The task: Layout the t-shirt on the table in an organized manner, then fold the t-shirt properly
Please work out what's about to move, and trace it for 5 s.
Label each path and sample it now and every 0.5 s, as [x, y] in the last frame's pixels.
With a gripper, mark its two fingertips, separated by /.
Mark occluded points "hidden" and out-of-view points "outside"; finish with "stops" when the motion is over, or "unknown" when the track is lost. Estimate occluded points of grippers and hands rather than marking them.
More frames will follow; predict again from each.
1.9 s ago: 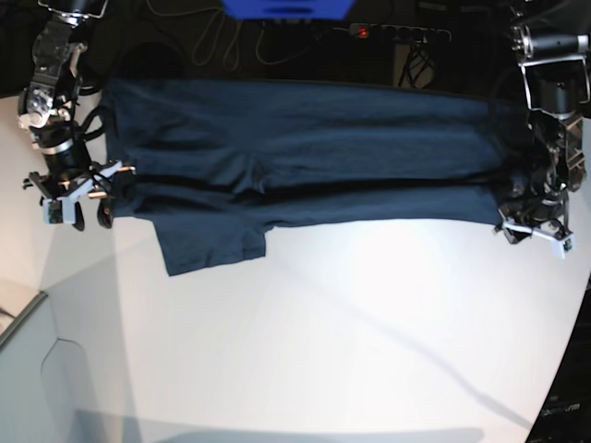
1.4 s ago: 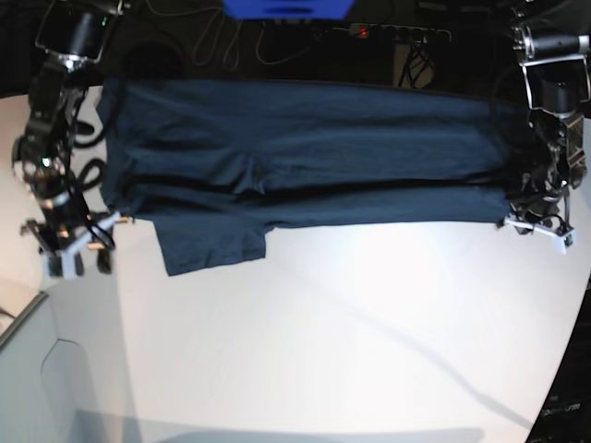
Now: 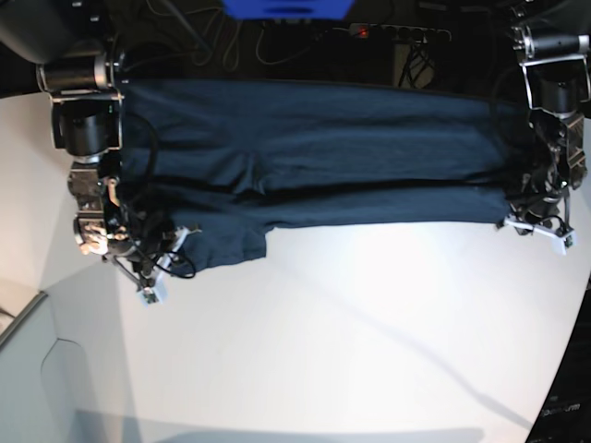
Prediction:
dark blue t-shirt: [303, 160] [304, 167] [308, 191] [312, 175] [319, 161] [317, 156] [315, 153] stops
robot's left gripper: [522, 229]/[521, 230] [525, 257]/[524, 258] [532, 296]/[531, 297] [531, 282]/[530, 283] [548, 247]/[546, 247] [553, 215]/[552, 216] [552, 198]/[551, 199] [550, 186]/[548, 187] [546, 174]/[544, 175] [554, 169]/[536, 179] [552, 154]/[532, 166]
robot's right gripper: [183, 247]/[175, 249] [169, 272]/[168, 272] [140, 314]/[138, 314] [148, 261]/[146, 262] [150, 202]/[148, 203] [156, 157]/[154, 157] [147, 152]/[145, 152] [151, 141]/[150, 141] [156, 120]/[155, 120] [150, 125]/[124, 131] [190, 141]/[164, 147]

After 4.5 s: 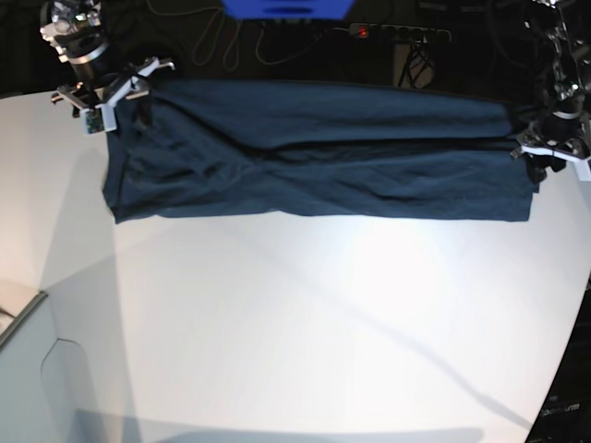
dark blue t-shirt: [314, 150] [314, 150] [314, 150] [312, 152] [310, 155] [309, 164] [295, 166] [273, 165] [253, 163] [247, 165] [245, 166]
robot's left gripper: [554, 169]/[536, 179] [552, 154]/[532, 166] [556, 161]/[528, 179] [545, 154]/[530, 165] [520, 167]/[518, 168] [527, 199]/[525, 200] [440, 220]/[437, 220] [330, 192]/[327, 192] [283, 178]/[280, 178] [270, 186]/[267, 186] [244, 201]/[209, 185]
robot's right gripper: [150, 125]/[124, 131] [190, 141]/[164, 147] [195, 134]/[171, 139] [195, 147]/[170, 152] [189, 145]/[165, 150] [186, 162]/[163, 165] [186, 165]/[163, 169] [186, 165]/[163, 169] [186, 167]/[163, 170] [185, 169]/[162, 173] [182, 172]/[159, 176]

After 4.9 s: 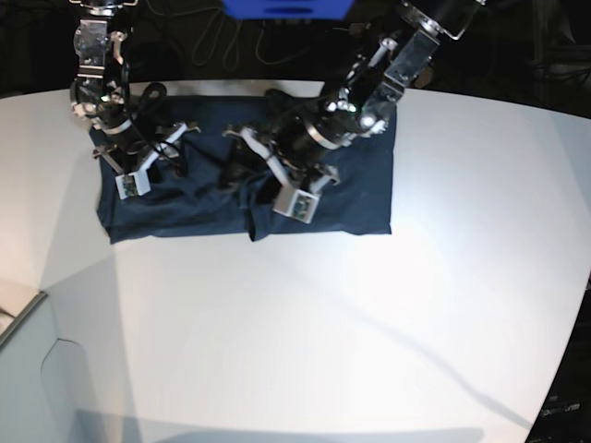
dark blue t-shirt: [246, 165] [242, 167] [239, 168] [237, 169] [237, 169] [238, 170] [240, 173] [240, 171] [245, 173] [269, 173] [296, 172]
robot's left gripper: [260, 197]/[227, 184] [342, 204]/[306, 195] [275, 157]/[243, 143] [220, 155]/[190, 131] [387, 207]/[351, 197] [460, 204]/[426, 203] [463, 195]/[430, 195] [471, 193]/[439, 194] [471, 194]/[439, 195] [471, 189]/[438, 190] [469, 182]/[436, 184]
robot's right gripper: [182, 169]/[159, 173] [163, 179]/[139, 183] [140, 203]/[114, 208] [85, 202]/[59, 200] [124, 175]/[93, 176] [126, 170]/[96, 170] [125, 173]/[103, 172] [115, 168]/[112, 168] [120, 196]/[117, 196] [215, 204]/[211, 205] [328, 182]/[325, 185]

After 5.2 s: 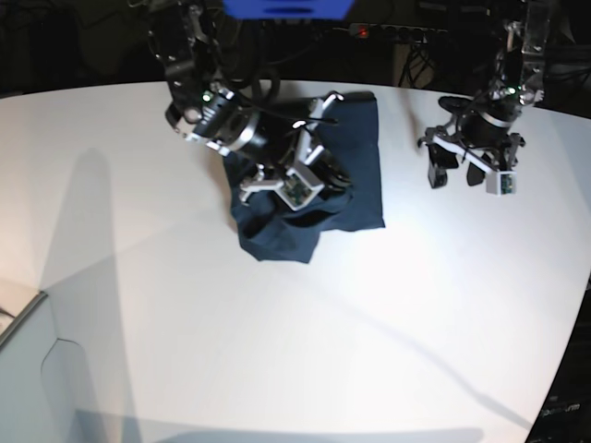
dark blue t-shirt: [305, 172] [316, 171] [318, 171] [318, 169] [318, 169] [319, 171] [319, 171] [319, 171] [319, 174] [331, 180] [331, 180]
robot's left gripper: [468, 182]/[436, 183] [469, 177]/[437, 179] [487, 182]/[456, 185] [502, 186]/[471, 191] [504, 197]/[471, 202] [412, 208]/[365, 204] [380, 203]/[333, 197] [369, 216]/[333, 212] [383, 227]/[380, 227] [431, 222]/[399, 229] [422, 165]/[388, 176]
robot's right gripper: [346, 179]/[343, 181] [367, 163]/[365, 167] [333, 180]/[308, 205] [367, 115]/[350, 142] [361, 119]/[345, 151] [264, 197]/[239, 220] [246, 204]/[220, 226] [245, 198]/[220, 220] [245, 198]/[220, 219] [244, 189]/[219, 210] [244, 191]/[220, 212]

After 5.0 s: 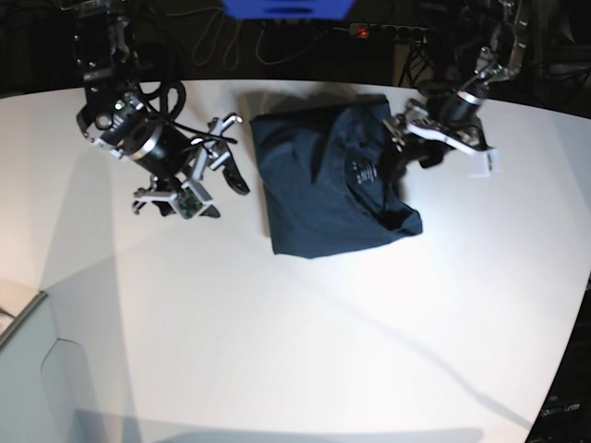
robot's left gripper: [422, 165]/[388, 176] [391, 147]/[373, 152] [406, 113]/[401, 114] [421, 117]/[403, 121] [383, 109]/[353, 113] [374, 124]/[364, 125] [388, 106]/[386, 106] [408, 109]/[407, 109] [425, 103]/[402, 109] [434, 158]/[410, 165] [411, 162]/[388, 171]
robot's right gripper: [244, 191]/[220, 212] [244, 190]/[220, 210] [245, 187]/[220, 207] [250, 186]/[226, 207] [248, 186]/[224, 207] [248, 186]/[223, 207] [248, 185]/[223, 206] [256, 185]/[231, 206] stops

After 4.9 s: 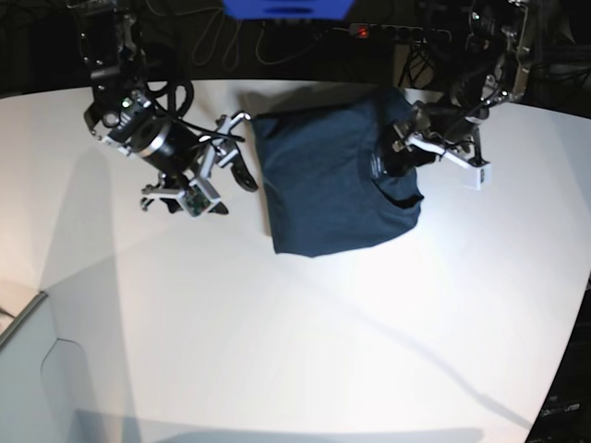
dark blue t-shirt: [337, 174] [331, 178] [325, 181] [295, 187] [236, 194] [227, 185] [217, 176] stops
robot's left gripper: [415, 163]/[392, 171] [391, 171]/[370, 182] [376, 178]/[372, 179] [340, 208]/[336, 208] [260, 236]/[257, 233] [223, 224]/[222, 220] [223, 244]/[220, 209] [241, 312]/[222, 270] [393, 348]/[352, 325] [508, 252]/[468, 247] [518, 232]/[478, 228]
robot's right gripper: [253, 187]/[229, 207] [254, 186]/[229, 207] [253, 186]/[228, 207] [204, 197]/[177, 213] [160, 185]/[134, 197] [139, 188]/[111, 195] [138, 188]/[111, 195] [149, 191]/[121, 197] [199, 178]/[198, 178] [235, 143]/[234, 143] [237, 147]/[236, 147]

